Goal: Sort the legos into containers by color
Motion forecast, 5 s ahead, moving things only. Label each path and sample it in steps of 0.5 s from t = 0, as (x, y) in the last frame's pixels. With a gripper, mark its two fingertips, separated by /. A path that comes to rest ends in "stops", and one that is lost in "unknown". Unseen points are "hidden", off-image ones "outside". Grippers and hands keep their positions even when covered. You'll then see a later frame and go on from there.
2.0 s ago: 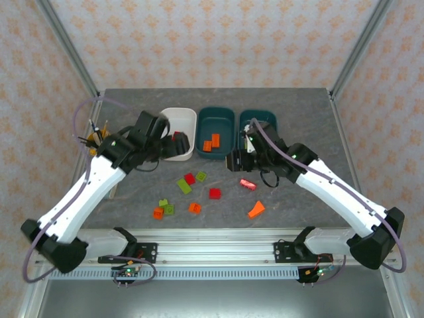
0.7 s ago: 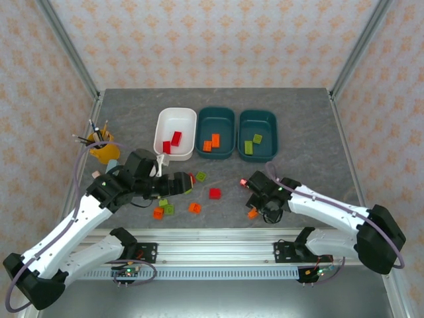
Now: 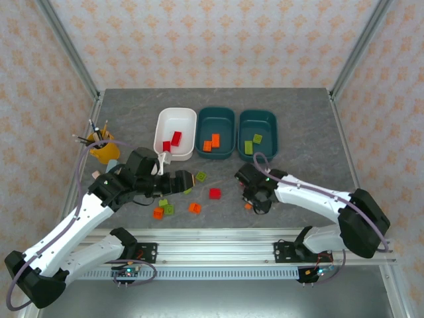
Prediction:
orange curved lego brick: (252, 203) (221, 146) (223, 145) stops
robot's left gripper: (174, 187)/(193, 182) (171, 150)/(190, 140) (170, 144)/(189, 132) (159, 152)/(178, 140) (157, 179)/(176, 170) (176, 174)/(191, 169) (180, 171)/(194, 167) (168, 175)/(182, 169) (162, 180)/(178, 172) (157, 172)/(174, 163) (149, 172)/(166, 163)
robot's right gripper: (250, 199)/(255, 203) (219, 144)/(224, 145) (221, 143)/(228, 144) (213, 131)/(225, 132) (216, 148)/(228, 147) (225, 176)/(237, 174) (225, 175)/(237, 174) (225, 174)/(238, 172) (211, 178)/(224, 175) (199, 172)/(214, 173) (195, 172)/(209, 177)

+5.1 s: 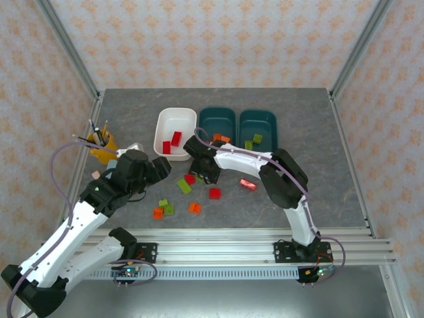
green square lego brick: (201, 177) (200, 177) (213, 162) (263, 148) (262, 152) hidden hidden hidden hidden hidden hidden
robot's left gripper: (149, 172)/(166, 163) (146, 173)/(164, 165) (166, 167)/(184, 161) (205, 141)/(223, 136) (201, 145)/(219, 139) (169, 171)/(187, 163) (176, 173)/(193, 167) (184, 180)/(201, 176) (181, 182)/(195, 179) (186, 181)/(192, 179) (175, 148)/(182, 146)
robot's right gripper: (196, 173)/(209, 178) (200, 173)/(206, 176) (213, 157)/(219, 159) (263, 143)/(269, 145) (258, 144)/(270, 147) (235, 148)/(249, 149) (235, 164)/(249, 165) (235, 164)/(249, 165) (234, 163)/(248, 165) (234, 161)/(248, 163) (227, 152)/(239, 156)

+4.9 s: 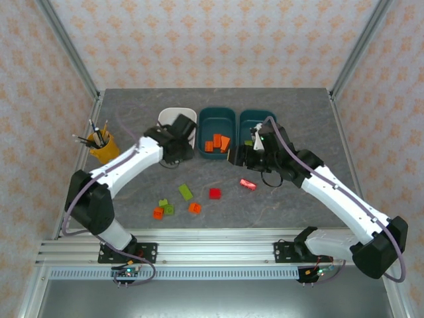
long green lego brick: (185, 192) (185, 192) (185, 192) (185, 192) (185, 192) (185, 192) (185, 192) hidden (266, 137) (267, 142) hidden
robot's left gripper: (179, 158)/(186, 155) (178, 141)/(185, 140) (176, 150)/(188, 149) (163, 132)/(181, 128) (127, 181)/(147, 170) (124, 193)/(142, 181) (132, 193)/(149, 182) (169, 166)/(186, 158) (199, 143)/(217, 136) (199, 143)/(217, 135) (193, 165)/(213, 161)
robot's right gripper: (230, 156)/(243, 159) (215, 142)/(227, 148) (217, 145)/(229, 150) (212, 148)/(226, 150) (179, 194)/(195, 187) (183, 196)/(194, 191) (188, 190)/(193, 188) (242, 135)/(248, 136) (264, 136)/(269, 137) (262, 137)/(273, 138) (243, 129)/(259, 131)

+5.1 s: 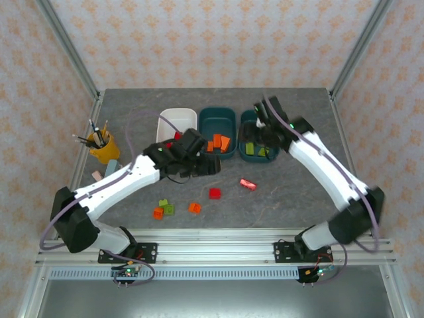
red square lego brick: (215, 193) hidden hidden hidden (186, 139) (187, 145) stops
robot's left gripper: (196, 170)/(216, 167) (202, 195)/(223, 197) (211, 193)/(221, 194) (196, 163)/(207, 162) (182, 138)/(191, 135) (179, 146)/(193, 143) (166, 137)/(186, 130) (138, 169)/(159, 157) (133, 176)/(154, 163) (135, 178)/(155, 165) (154, 164)/(172, 152)
robot's right gripper: (243, 136)/(259, 138) (251, 187)/(268, 189) (253, 190)/(268, 192) (247, 184)/(262, 186) (223, 155)/(237, 158) (220, 155)/(235, 159) (197, 196)/(211, 186) (193, 220)/(205, 200) (193, 215)/(200, 202) (194, 209)/(198, 203) (209, 143)/(215, 142)

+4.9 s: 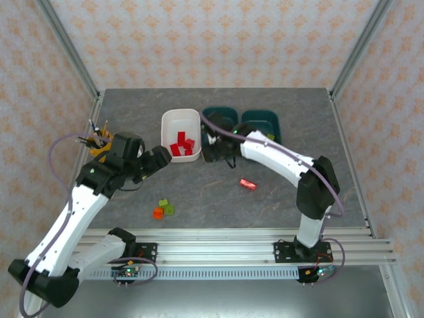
long glossy red lego brick: (248, 184) (248, 184) (248, 184) (248, 184) (248, 184) (246, 182) (242, 177) (210, 149) (180, 125) (174, 128) (169, 136)
robot's left gripper: (149, 169)/(167, 157) (169, 148)/(186, 135) (168, 149)/(185, 137) (174, 165)/(191, 153) (223, 190)/(238, 177) (245, 192)/(253, 181) (246, 185)/(250, 180) (207, 142)/(212, 138) (174, 118)/(180, 116) (168, 127)/(174, 126) (164, 135)/(176, 133)
robot's right gripper: (208, 156)/(214, 154) (212, 124)/(218, 124) (208, 129)/(220, 129) (219, 114)/(233, 115) (258, 167)/(272, 169) (270, 183)/(284, 186) (273, 185)/(287, 189) (245, 172)/(258, 175) (212, 136)/(230, 144) (206, 126)/(223, 137) (207, 130)/(225, 141)

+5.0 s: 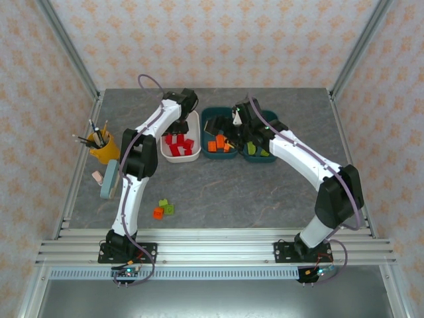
small green lego brick: (164, 203) (164, 203) (164, 203) (164, 203) (164, 203) hidden (248, 129) (251, 127) (249, 131) stops
robot's left gripper: (164, 135)/(176, 133) (145, 119)/(165, 113) (107, 180)/(128, 167) (101, 200)/(122, 188) (107, 202)/(127, 190) (127, 189)/(145, 177) (177, 158)/(195, 149) (188, 144)/(204, 134) (165, 155)/(183, 144) (131, 187)/(147, 173) (117, 199)/(133, 184)
robot's right gripper: (207, 130)/(225, 141) (188, 164)/(208, 162) (158, 204)/(177, 197) (158, 203)/(171, 200) (163, 202)/(170, 201) (196, 165)/(202, 165) (251, 123)/(256, 125) (249, 126)/(256, 129) (243, 115)/(256, 119) (199, 165)/(212, 161) (174, 219)/(185, 203)

